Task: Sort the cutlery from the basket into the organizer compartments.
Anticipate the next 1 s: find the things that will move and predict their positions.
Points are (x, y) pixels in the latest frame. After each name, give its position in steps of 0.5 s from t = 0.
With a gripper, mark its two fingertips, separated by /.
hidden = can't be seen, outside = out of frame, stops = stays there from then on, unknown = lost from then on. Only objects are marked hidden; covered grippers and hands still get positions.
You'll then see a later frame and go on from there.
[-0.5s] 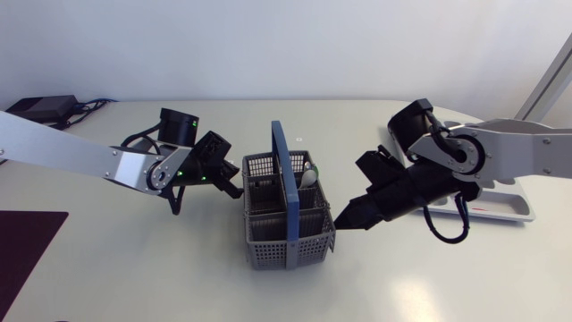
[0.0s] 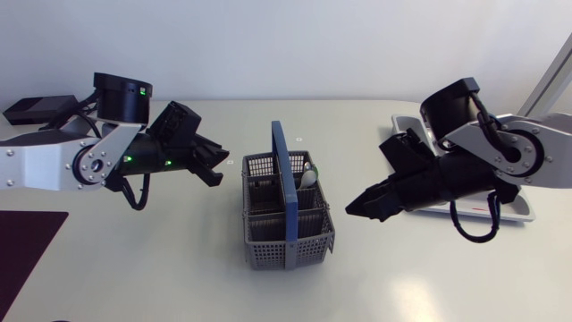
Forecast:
robot's left gripper: (222, 154)/(230, 161) (224, 157)/(237, 170) (225, 156)/(238, 172)
robot's right gripper: (346, 212)/(352, 209) (339, 184)/(352, 177) (323, 175)/(335, 167)

